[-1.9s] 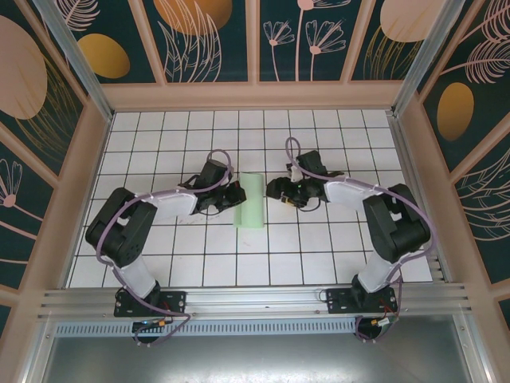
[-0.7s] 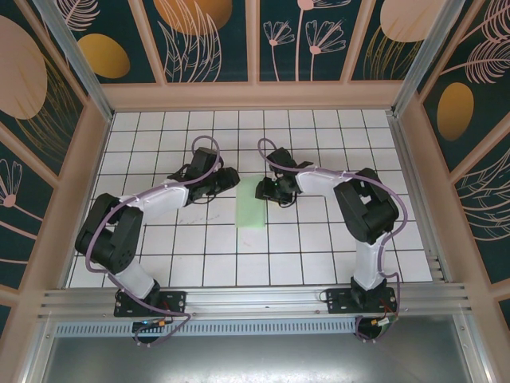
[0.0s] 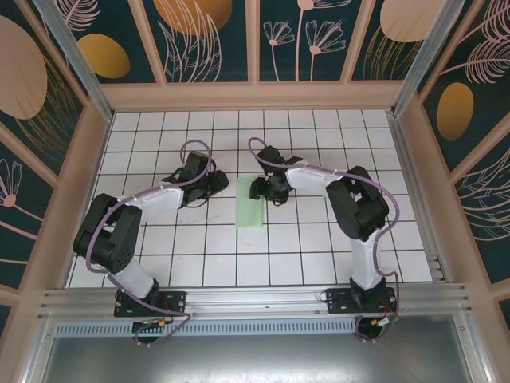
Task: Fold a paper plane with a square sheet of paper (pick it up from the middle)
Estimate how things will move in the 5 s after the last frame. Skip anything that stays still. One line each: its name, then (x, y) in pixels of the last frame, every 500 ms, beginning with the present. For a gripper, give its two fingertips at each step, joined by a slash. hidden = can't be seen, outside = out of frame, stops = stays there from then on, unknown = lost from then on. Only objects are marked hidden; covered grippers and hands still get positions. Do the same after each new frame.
robot's left gripper: (214, 187)/(224, 181) (221, 186)/(228, 181) (232, 190)/(235, 188) (235, 193)/(238, 192) (240, 195)/(242, 194) (240, 194)/(242, 193) (241, 198)/(241, 198) stops
robot's right gripper: (256, 199)/(273, 202) (255, 200)/(273, 202) (255, 200)/(273, 202) (256, 201)/(274, 202) (255, 201)/(274, 202) (255, 201)/(274, 202) (255, 201)/(274, 202) (254, 196)/(272, 199) (253, 180)/(253, 180) (248, 196)/(248, 196) (255, 199)/(255, 199)

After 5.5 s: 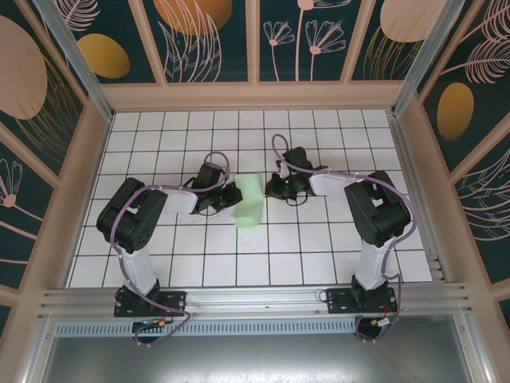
robot's right gripper: (266, 193)/(267, 193) (258, 194)/(258, 194) (263, 185)/(263, 185) (259, 186)/(259, 186) (260, 179)/(260, 179) (258, 177)/(258, 177) (267, 176)/(267, 176) (254, 202)/(255, 203) (268, 213)/(268, 213) (253, 208)/(254, 208) (260, 220)/(261, 220)

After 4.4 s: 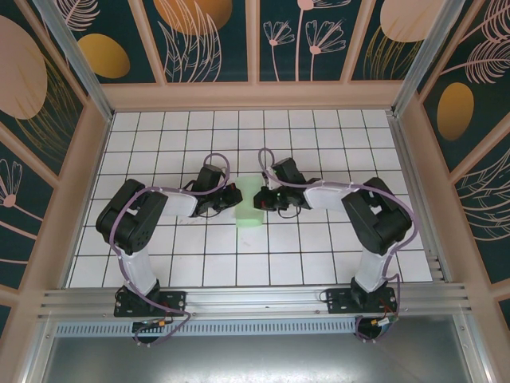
light green folded paper: (249, 202) (249, 202) (245, 203) (236, 210) (234, 211) (234, 211) (234, 211) (234, 211) (234, 211) stops
robot's left gripper: (239, 200)/(240, 200) (239, 200)/(240, 200) (235, 201)/(235, 201) (227, 203)/(227, 203) (240, 196)/(240, 196) (239, 200)/(239, 200) (238, 200)/(238, 200) (238, 200)/(239, 200) (245, 196)/(246, 196) stops
robot's right gripper: (254, 205)/(254, 205) (258, 217)/(258, 217) (268, 219)/(269, 219) (252, 202)/(253, 203) (245, 205)/(245, 205) (244, 206)/(244, 206) (251, 217)/(251, 217) (259, 225)/(259, 225) (249, 213)/(249, 213) stops

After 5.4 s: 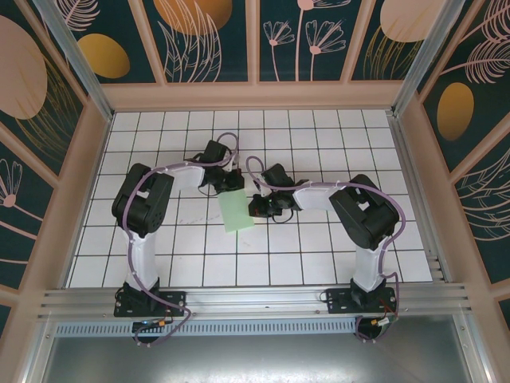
robot's left gripper: (242, 186)/(242, 186) (234, 173)/(235, 173) (219, 161)/(227, 158) (226, 187)/(227, 186) (233, 202)/(233, 202) (233, 203)/(233, 203) (233, 203)/(233, 203) (233, 203)/(233, 203) (232, 203)/(233, 203) (216, 194)/(228, 189) (203, 211)/(224, 199)
robot's right gripper: (251, 214)/(251, 214) (251, 214)/(251, 214) (250, 217)/(251, 217) (243, 190)/(243, 190) (243, 189)/(243, 189) (240, 186)/(240, 186) (247, 171)/(247, 171) (235, 178)/(235, 178) (239, 180)/(239, 180) (249, 178)/(249, 178) (248, 184)/(256, 186)

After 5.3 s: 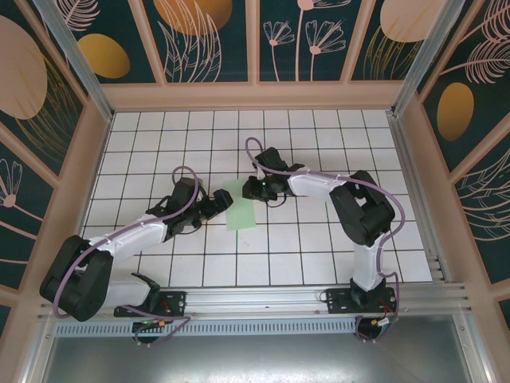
robot's left gripper: (210, 213)/(229, 200) (218, 218)/(237, 204) (224, 221)/(240, 209) (226, 222)/(242, 210) (228, 222)/(243, 211) (231, 222)/(242, 213) (232, 222)/(242, 214) (238, 215)/(250, 205) (241, 212)/(252, 203) (241, 209)/(249, 203) (243, 208)/(247, 205)
robot's right gripper: (245, 195)/(250, 196) (247, 202)/(252, 203) (248, 202)/(253, 203) (248, 202)/(253, 203) (248, 202)/(252, 203) (249, 201)/(250, 202) (250, 213)/(250, 213) (252, 214)/(252, 214) (260, 205)/(262, 206) (261, 197)/(266, 200) (253, 201)/(258, 203)

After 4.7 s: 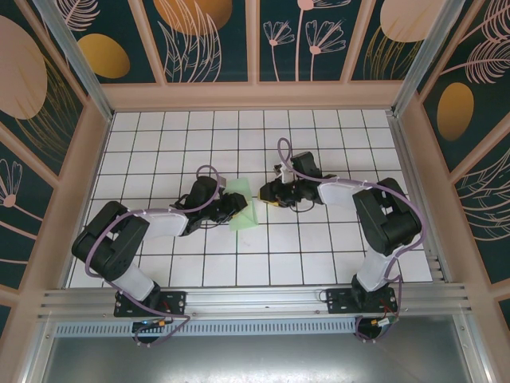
robot's right gripper: (258, 198)/(264, 200) (252, 203)/(256, 204) (252, 203)/(252, 203) stops

